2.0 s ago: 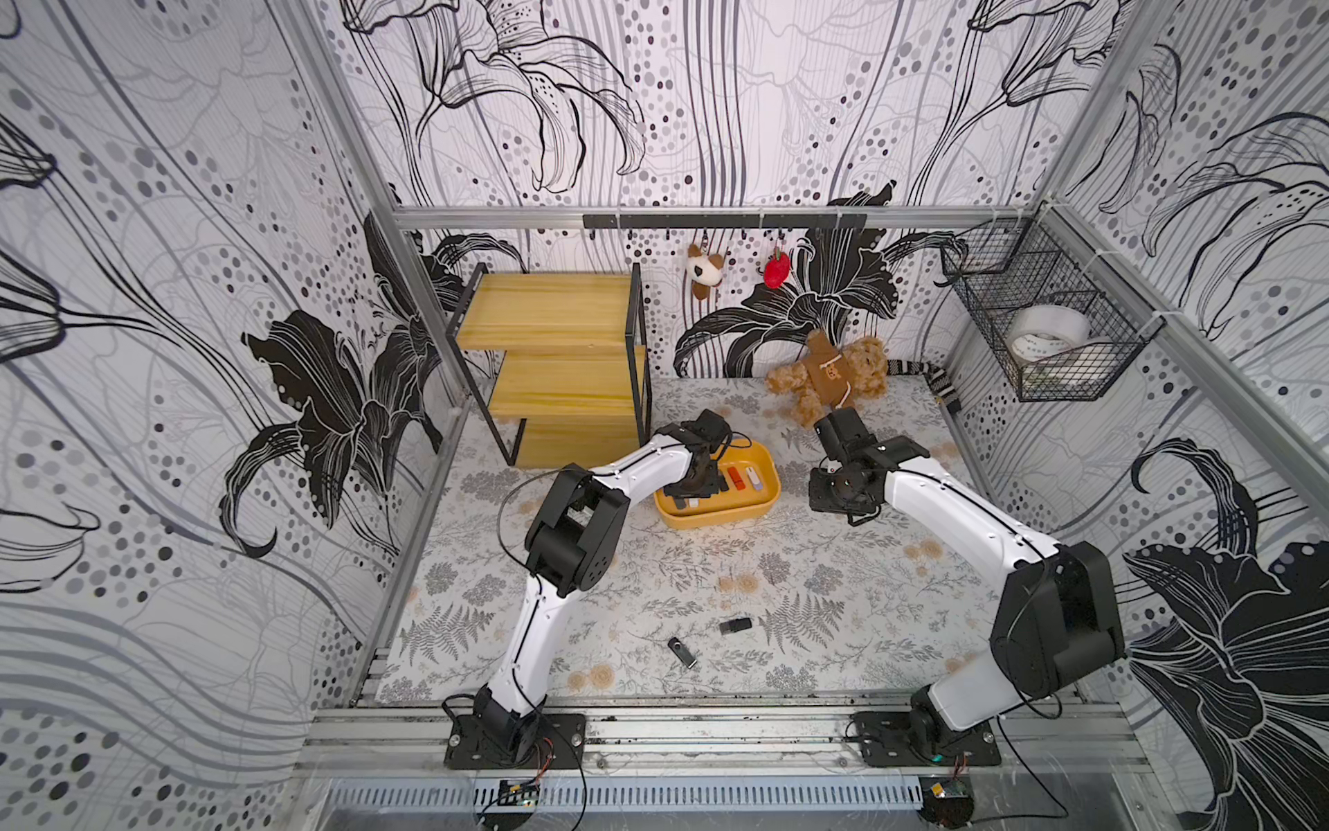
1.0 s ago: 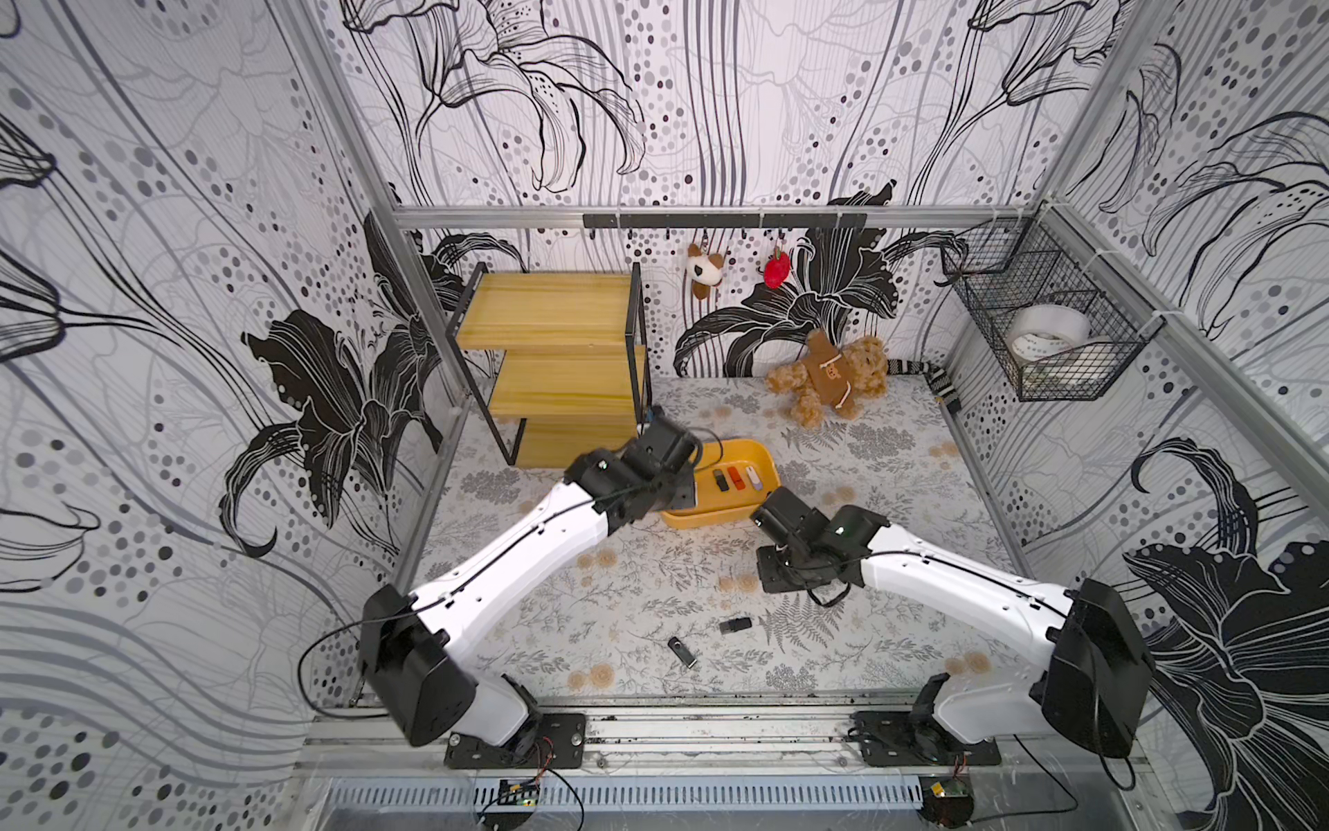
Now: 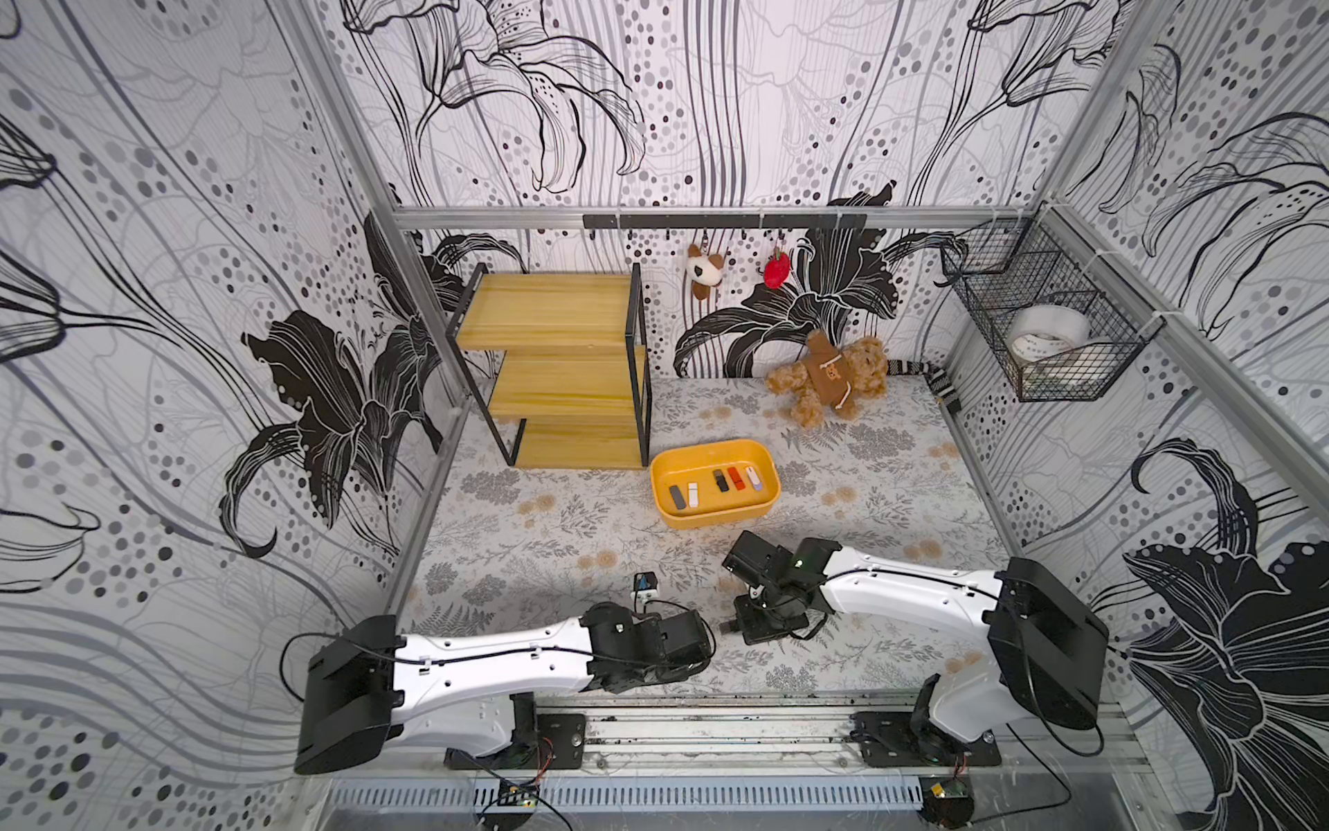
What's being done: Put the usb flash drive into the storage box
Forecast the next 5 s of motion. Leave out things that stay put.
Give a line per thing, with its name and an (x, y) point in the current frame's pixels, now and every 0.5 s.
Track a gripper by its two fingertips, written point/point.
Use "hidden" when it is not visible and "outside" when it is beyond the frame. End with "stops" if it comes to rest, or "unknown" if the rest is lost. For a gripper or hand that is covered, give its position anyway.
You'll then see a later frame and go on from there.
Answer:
robot's left gripper: (665, 662)/(665, 662) (672, 677)/(672, 677) (677, 686)/(677, 686) (677, 687)/(678, 687) (679, 666)/(680, 666) (684, 650)/(697, 650) (675, 650)/(704, 648) (678, 647)/(709, 646) (677, 647)/(702, 646) (676, 644)/(691, 643) (676, 644)/(684, 643)
robot's right gripper: (751, 634)/(752, 634) (747, 637)/(748, 636) (741, 623)/(742, 623) (746, 611)/(747, 610) (758, 604)/(759, 604) (768, 605)/(769, 605) (784, 601)/(785, 601) (797, 611)/(798, 611) (807, 617)/(807, 617) (797, 618)/(798, 618) (768, 620)/(778, 620)

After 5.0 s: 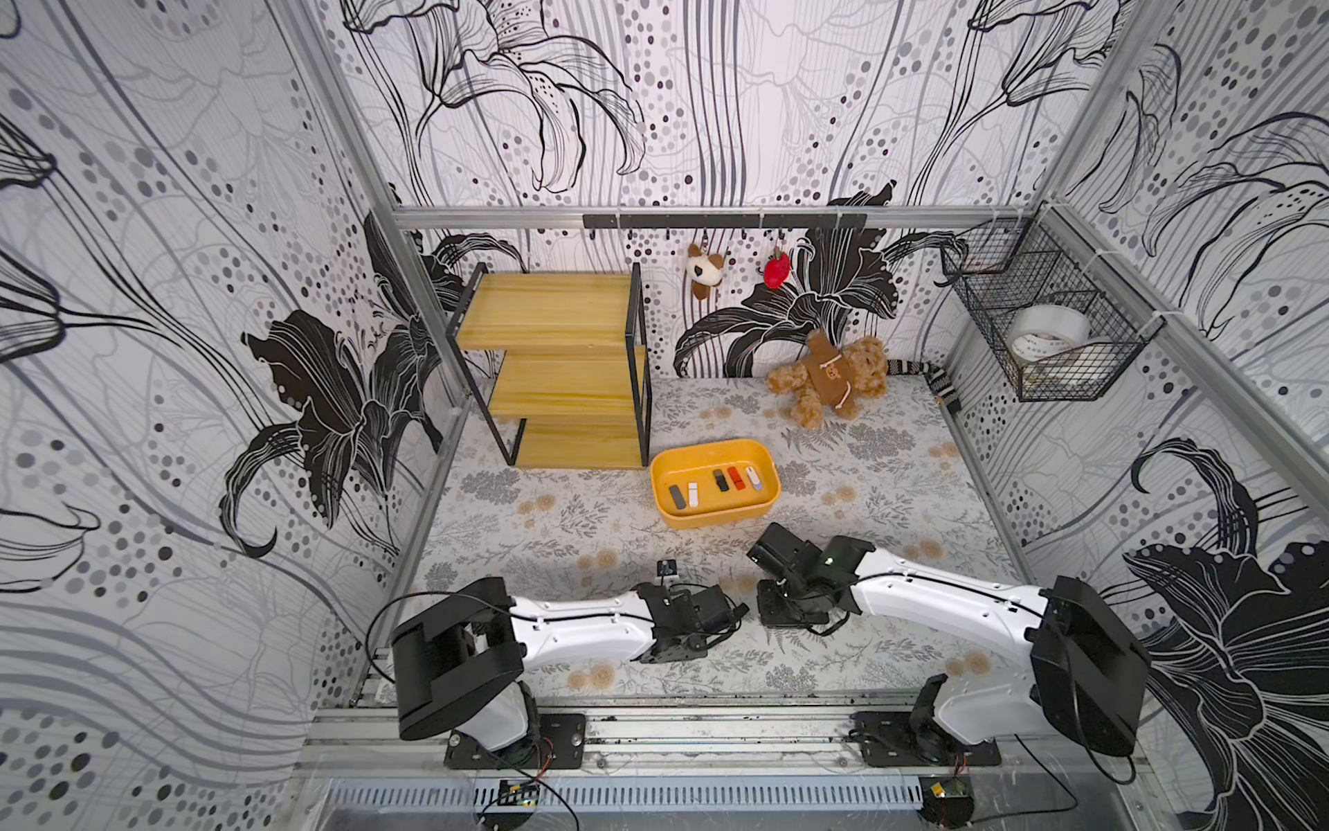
robot's left gripper: (674, 644)/(682, 643) (641, 625)/(649, 623) (632, 621)/(640, 620) (631, 622)/(639, 621) (630, 622)/(638, 621) (630, 622)/(638, 621) (630, 601)/(638, 600) (623, 534)/(630, 533) (614, 531)/(622, 530) stops
robot's right gripper: (766, 618)/(777, 618) (727, 610)/(754, 612) (713, 614)/(745, 615) (722, 613)/(756, 612) (728, 618)/(762, 617) (733, 624)/(750, 623) (731, 617)/(743, 616) (725, 495)/(736, 496) (711, 477)/(721, 476) stops

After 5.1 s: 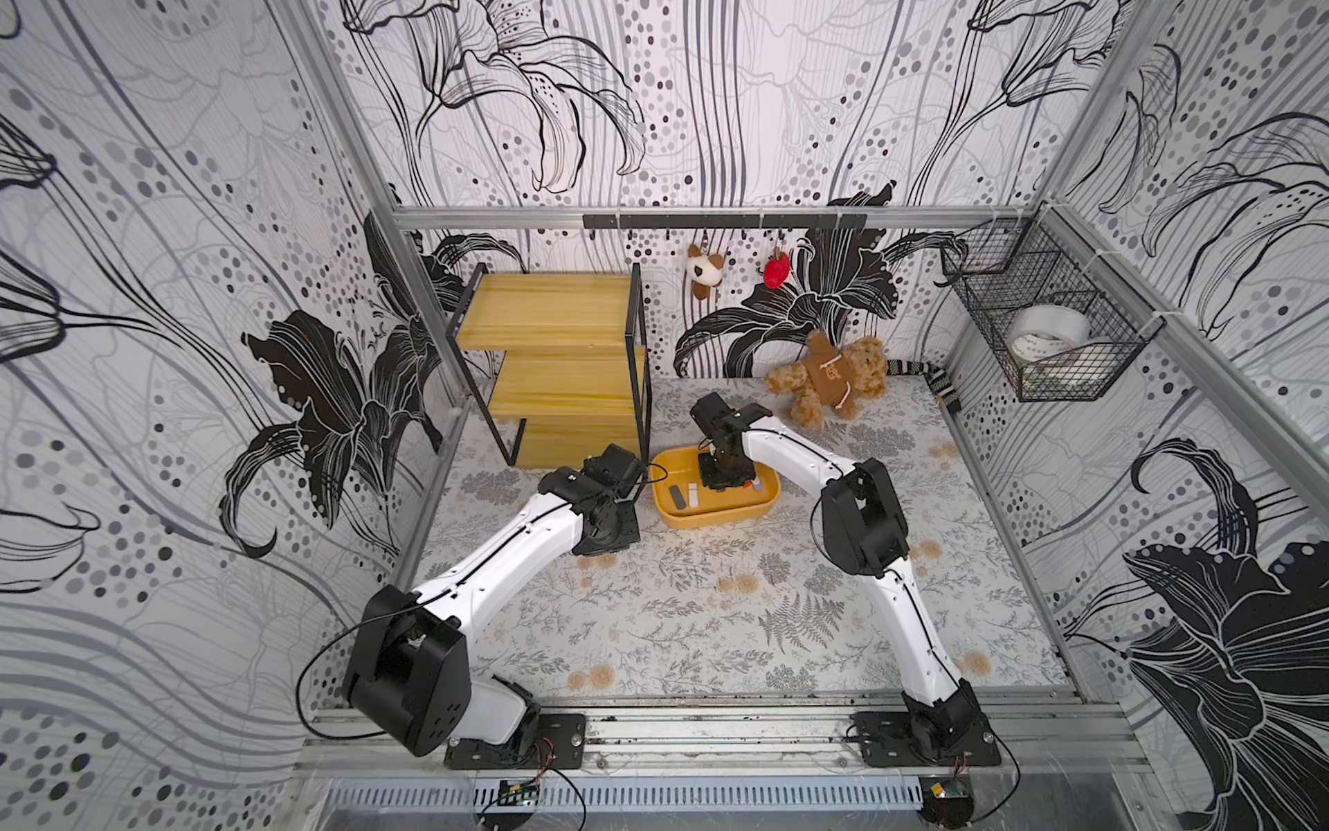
robot's left gripper: (611, 540)/(618, 538) (622, 513)/(630, 511) (652, 485)/(660, 484) (703, 476)/(709, 475) (708, 490)/(714, 489) (705, 488)/(712, 487) (701, 486)/(708, 486) (697, 486)/(711, 485) (672, 424)/(698, 419) (587, 491)/(635, 480) (526, 506)/(579, 491)
robot's right gripper: (717, 483)/(726, 482) (718, 487)/(733, 485) (756, 433)/(776, 433) (807, 477)/(829, 479) (817, 480)/(840, 483) (822, 483)/(845, 486) (822, 486)/(845, 489) (822, 492)/(846, 494) (820, 495)/(858, 500) (832, 493)/(888, 497) (860, 503)/(917, 508)

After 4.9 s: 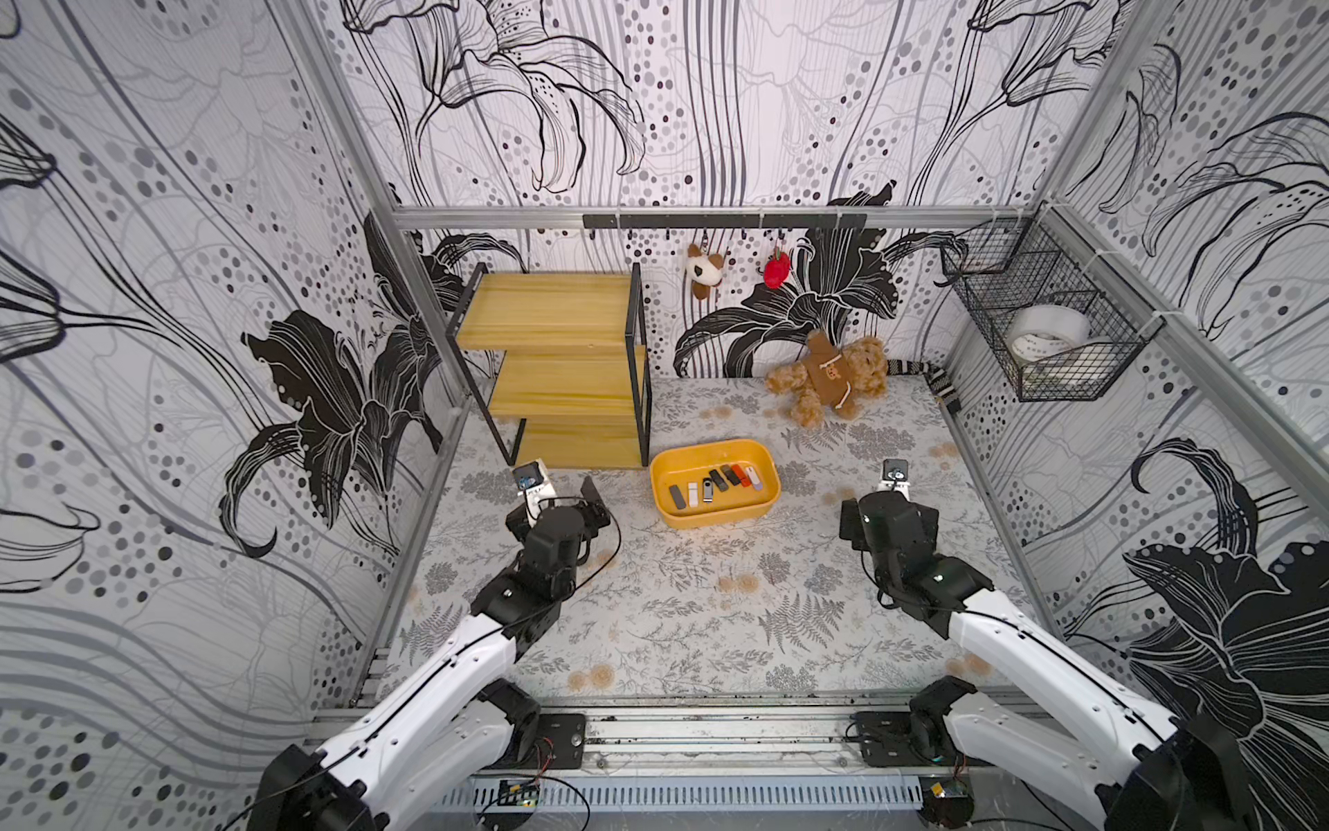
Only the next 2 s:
robot's left gripper: (540, 498)/(591, 482) (498, 526)/(547, 507) (514, 491)/(563, 480) (516, 489)/(566, 480) unknown

